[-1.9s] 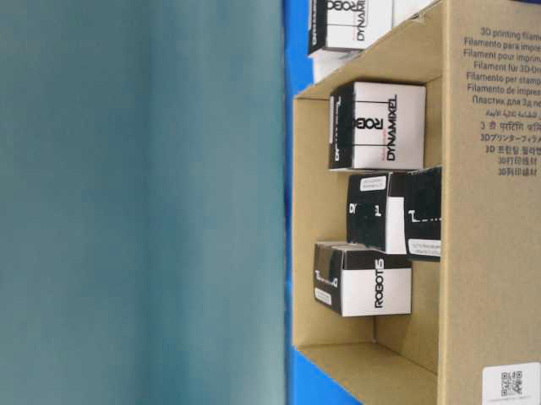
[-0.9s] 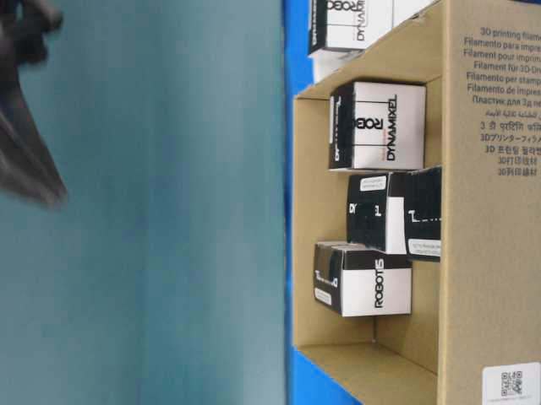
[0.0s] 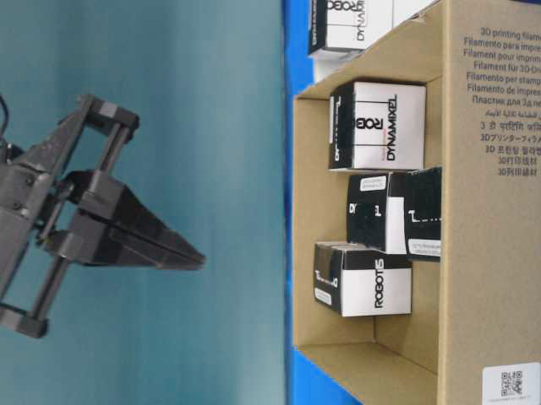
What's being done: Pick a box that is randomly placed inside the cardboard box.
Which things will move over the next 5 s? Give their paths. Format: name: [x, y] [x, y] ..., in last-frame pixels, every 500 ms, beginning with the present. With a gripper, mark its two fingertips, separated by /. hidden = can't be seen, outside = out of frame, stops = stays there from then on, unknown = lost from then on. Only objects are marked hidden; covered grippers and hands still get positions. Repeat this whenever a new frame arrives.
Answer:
black and white ROBOTIS box: [363, 279] [363, 279] [363, 279] [363, 279] [363, 279] [343, 284] [231, 258] [85, 153] [144, 30] [257, 12] [337, 1]
robot's right gripper: [196, 266]/[196, 265] [224, 314]/[251, 234] [285, 324]/[305, 222] [309, 326]/[327, 229] [342, 329]/[358, 234] [346, 309]/[356, 246] [211, 326]/[229, 259] [36, 225]/[57, 147] [121, 65]/outside outside outside

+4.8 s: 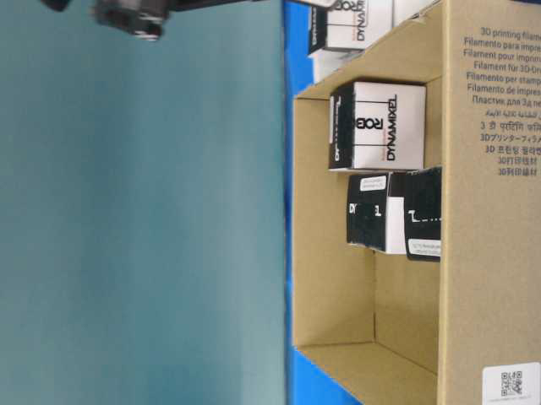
black and white ROBOTIS box: [330, 0] [351, 2] [371, 3] [384, 4] stops
robot's right gripper: outside [360, 12]/outside [377, 16]/outside [365, 52]/outside [211, 20]/outside [55, 48]/[139, 12] outside/[5, 1] outside outside outside outside

